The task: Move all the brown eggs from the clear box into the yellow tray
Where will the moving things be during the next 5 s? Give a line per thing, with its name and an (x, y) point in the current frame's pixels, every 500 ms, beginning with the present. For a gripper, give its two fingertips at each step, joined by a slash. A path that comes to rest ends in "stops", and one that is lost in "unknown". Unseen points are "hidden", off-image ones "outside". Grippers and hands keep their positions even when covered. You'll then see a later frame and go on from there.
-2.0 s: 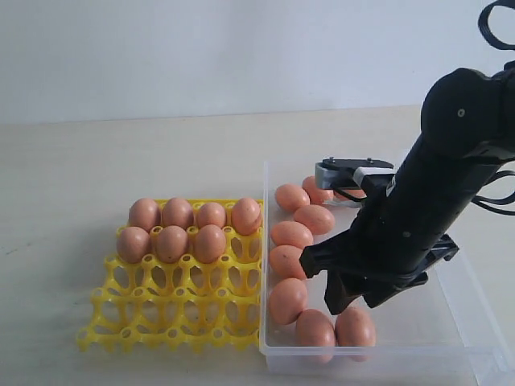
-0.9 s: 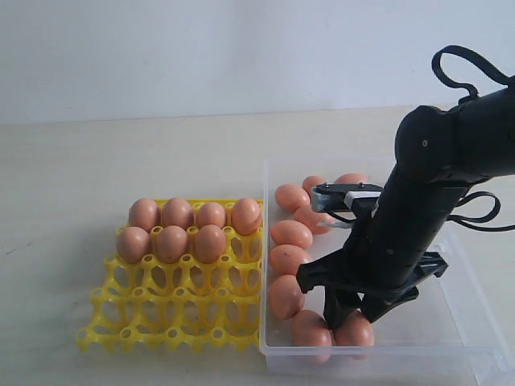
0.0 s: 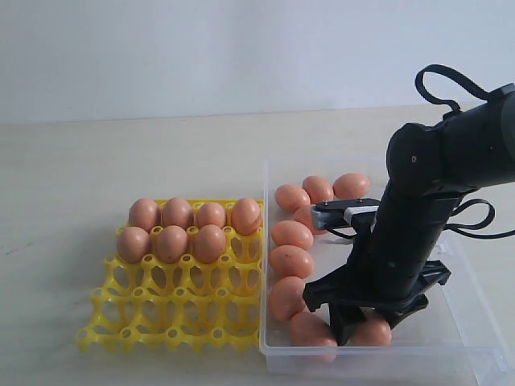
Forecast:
brown egg: (369, 331) (371, 333) (356, 270) (359, 286) (361, 304) (359, 298) (356, 288) (351, 256) (348, 231) stops
robot's right gripper: (336, 338)/(379, 329) (338, 336)/(377, 326) (322, 273)/(358, 261) (326, 282)/(362, 271) (328, 299)/(364, 289) (326, 295)/(363, 285) (323, 284)/(360, 274) (317, 242)/(354, 234) (315, 223)/(352, 217) stops

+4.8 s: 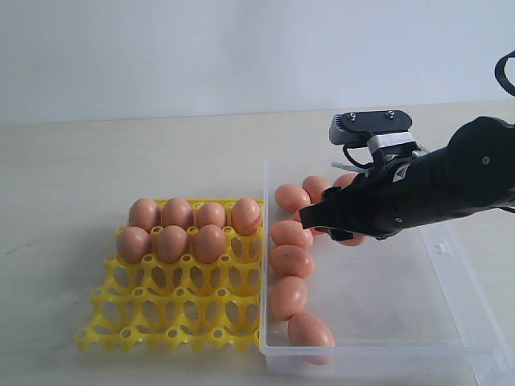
brown egg: (348, 231) (345, 223) (340, 218) (334, 209) (331, 208) (326, 219) (309, 219) (296, 214) (293, 208) (276, 200) (259, 193)
robot's right gripper: (315, 223)/(352, 217) (312, 214)/(350, 208) (302, 208)/(339, 203) (298, 200)/(334, 192) (299, 203)/(336, 193) (296, 224)/(333, 211) (254, 209)/(290, 200) (244, 218)/(277, 203) (256, 213)/(287, 194) (220, 192)/(253, 177) (222, 182)/(259, 176)

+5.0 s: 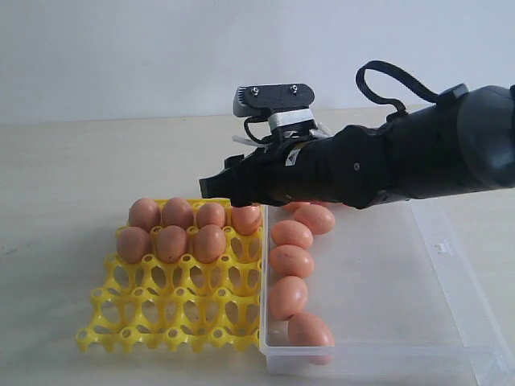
brown egg: (259, 193) (248, 217) (249, 228) (249, 228) (250, 231) (249, 233) (246, 242) stops
robot's right gripper: (222, 182)/(259, 176) (211, 208)/(248, 204) (214, 217)/(250, 215) (213, 217)/(249, 215) (216, 220)/(253, 219) (213, 221)/(250, 219) (212, 220)/(250, 218) (210, 219)/(251, 216) (207, 181)/(250, 179) (280, 172)/(327, 162) (294, 177)/(336, 158)

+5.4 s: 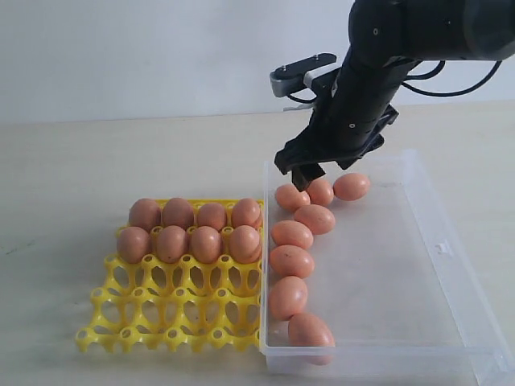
brown egg: (314, 219) (314, 219) (314, 222) (314, 225) (312, 233) (313, 239) (314, 229) (308, 206) (312, 153) (297, 139) (219, 169)
brown egg: (351, 187) (351, 187) (351, 187) (351, 187) (352, 192) (348, 199) (343, 203) (342, 203) (341, 204) (340, 204) hidden
brown egg: (311, 335) (311, 335) (309, 339) (307, 343) (309, 351) (312, 360) stops
brown egg: (287, 298) (287, 298) (290, 303) (294, 309) (295, 316) (297, 323) stops
brown egg: (291, 262) (291, 262) (292, 269) (293, 277) (294, 283) (295, 290) stops
brown egg: (291, 236) (291, 236) (292, 242) (292, 249) (292, 255) (292, 261) stops
brown egg: (292, 198) (292, 198) (291, 198) (291, 199) (287, 204) (284, 210) (284, 213) stops
brown egg: (318, 191) (318, 191) hidden hidden hidden hidden hidden hidden (311, 203) stops
clear plastic box: (373, 264) (373, 264) (373, 265) (373, 265) (374, 271) (376, 277) stops
robot's right gripper: (298, 185)/(339, 165) (295, 205)/(334, 184) (292, 212)/(326, 189) (290, 230)/(321, 202) (284, 238)/(313, 207) (291, 248)/(313, 225) (292, 248)/(312, 227) (278, 209)/(301, 191) (271, 128)/(303, 117) (260, 127)/(298, 117) (178, 185)/(211, 167)

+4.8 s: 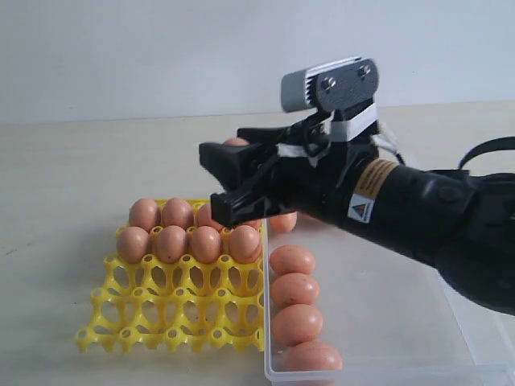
brown egg: (239, 157) (190, 186) (140, 216) (123, 234) (117, 242) (111, 247) (109, 256) (109, 258) (107, 258) (101, 261) (121, 275)
robot's right gripper: (201, 157)/(237, 143) (145, 193)/(178, 173) (107, 221)/(135, 193) (88, 241)/(116, 210) (86, 251)/(110, 217) (81, 263)/(105, 229) (80, 269)/(103, 234) (80, 269)/(102, 234) (79, 269)/(100, 235) (73, 273)/(94, 238) (71, 276)/(95, 236)

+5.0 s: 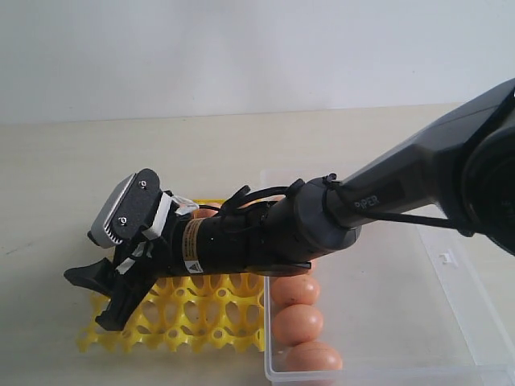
brown egg: hidden hidden (340, 204) (340, 204) (340, 204) (340, 204) (340, 204) (342, 206) (345, 206) (355, 179) (307, 143)
robot's right gripper: (71, 276)/(95, 236) (66, 248)/(93, 209) (183, 118)/(188, 116) (349, 174)/(373, 170) (331, 185)/(366, 183) (328, 190)/(362, 191) (323, 195)/(356, 197) (321, 198)/(353, 201) (323, 203)/(353, 203) (332, 173)/(363, 170) (283, 126)/(316, 116)

